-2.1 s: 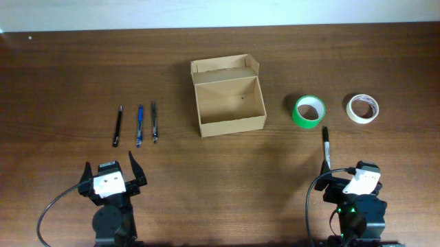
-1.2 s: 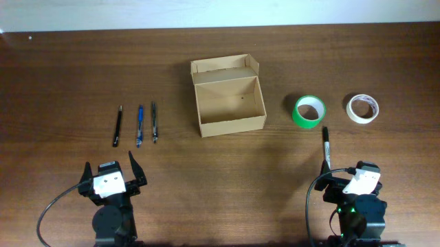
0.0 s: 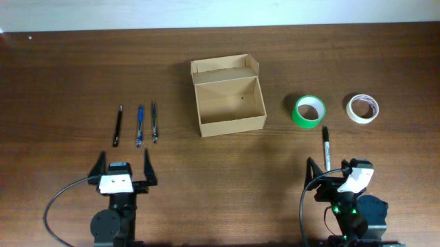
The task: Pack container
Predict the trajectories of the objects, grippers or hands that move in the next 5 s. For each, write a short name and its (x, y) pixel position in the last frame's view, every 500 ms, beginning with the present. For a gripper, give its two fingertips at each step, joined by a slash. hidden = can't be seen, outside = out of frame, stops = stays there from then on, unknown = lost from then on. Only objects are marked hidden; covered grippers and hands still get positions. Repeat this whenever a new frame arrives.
green tape roll: (309, 112) (309, 112) (309, 112) (309, 112) (309, 112) (307, 90) (289, 63) (225, 80) (219, 88) (219, 98) (219, 107)
robot's left gripper: (105, 151)/(145, 149) (96, 134)/(137, 129) (95, 76)/(131, 71) (110, 91)/(142, 86) stops
robot's right gripper: (311, 160)/(342, 161) (304, 147)/(334, 144) (300, 88)/(331, 92) (309, 97)/(334, 108) (314, 115)/(329, 121) (321, 120)/(321, 120) (304, 52)/(304, 52) (238, 79)/(239, 78) (232, 90)/(232, 90) (227, 98)/(228, 98) (225, 111)/(237, 106)

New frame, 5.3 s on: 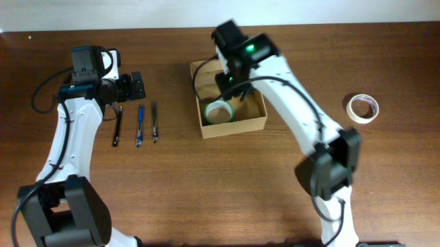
white tape roll: (362, 108) (362, 108) (362, 108) (362, 108) (357, 109) (346, 54) (261, 65) (221, 86) (216, 91) (215, 93) (214, 95)
robot's right gripper: (225, 94)/(240, 88) (338, 43)/(366, 46) (376, 95)/(392, 110) (358, 110)/(372, 124) (363, 121)/(363, 121) (365, 78)/(366, 79) (270, 59)/(270, 59) (229, 86)/(229, 86) (229, 99)/(229, 99) (226, 107)/(238, 104) (276, 34)/(303, 30)

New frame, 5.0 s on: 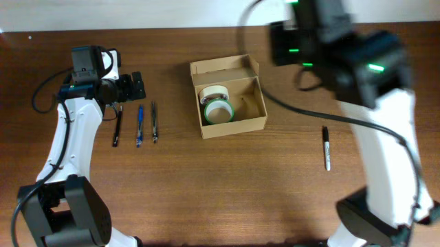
white marker with black cap: (327, 148) (327, 148) (327, 148) (327, 148) (326, 148) (310, 115) (267, 73) hidden hidden hidden hidden
robot's left gripper: (110, 91)/(142, 86) (110, 91)/(142, 86) (110, 91)/(142, 86) (110, 91)/(142, 86) (110, 91)/(142, 86) (110, 91)/(142, 85) (110, 91)/(142, 86) (110, 91)/(142, 85) (110, 91)/(142, 86) (110, 91)/(142, 85) (121, 101)/(151, 97)
robot's right gripper: (276, 34)/(303, 30) (364, 99)/(387, 108) (332, 145)/(349, 151) (323, 149)/(338, 153) (326, 147)/(327, 147) (327, 115)/(327, 115) (251, 80)/(251, 80) (227, 106)/(227, 106) (228, 119)/(228, 119) (224, 114)/(225, 103) (287, 46)/(308, 33)

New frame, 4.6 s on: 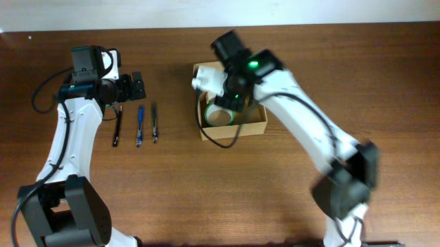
black pen: (118, 126) (118, 126) (118, 126) (118, 126) (118, 126) (118, 126) (120, 128) (135, 96) (193, 90) (229, 95) (232, 111)
robot's left gripper: (110, 91)/(142, 85) (122, 106)/(152, 102) (109, 124)/(143, 121) (104, 133)/(125, 134) (104, 125)/(123, 126) (110, 129)/(124, 130) (121, 130)/(121, 130) (122, 58)/(122, 58) (220, 68)/(220, 68) (229, 97)/(229, 97) (233, 117)/(233, 117)
robot's right gripper: (221, 102)/(224, 87) (319, 41)/(341, 34) (358, 76)/(385, 86) (338, 93)/(368, 106) (338, 93)/(368, 106) (336, 94)/(366, 108) (333, 94)/(363, 109) stops

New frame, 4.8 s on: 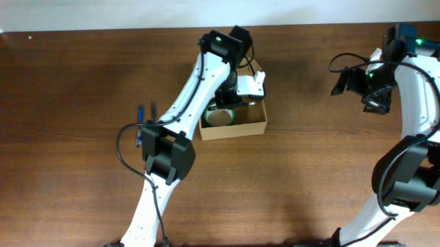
black pen: (232, 106) (232, 120) hidden hidden hidden hidden hidden hidden hidden hidden hidden
blue pen: (140, 126) (140, 126) (140, 126) (140, 126) (140, 126) (140, 126) (139, 106) (137, 72) (136, 39) (230, 91) (234, 113)
robot's left gripper: (232, 107)/(232, 107) (232, 120)/(232, 122) (230, 103)/(235, 117) (134, 49)/(155, 59) (134, 114)/(147, 115) (132, 119)/(144, 120) (131, 126)/(143, 126) (136, 126)/(136, 126) (137, 44)/(137, 45) (231, 88)/(231, 88) (236, 114)/(236, 114)

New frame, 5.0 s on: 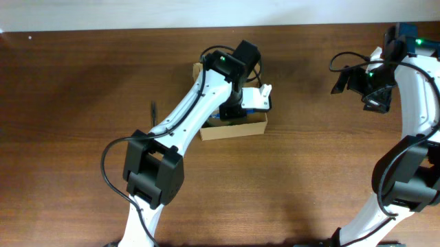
dark grey pen: (154, 122) (154, 122) (154, 122) (154, 122) (154, 122) (154, 122) (151, 120) (156, 83) (194, 56) (227, 106) (225, 116)
robot's left gripper: (236, 114)/(236, 114) (230, 116)/(231, 125) (179, 46)/(200, 66) (134, 88)/(150, 89) (151, 113)/(163, 112) (151, 116)/(161, 115) (155, 118)/(156, 118) (144, 78)/(144, 78) (215, 45)/(215, 46) (232, 106)/(232, 106) (230, 117)/(230, 117)

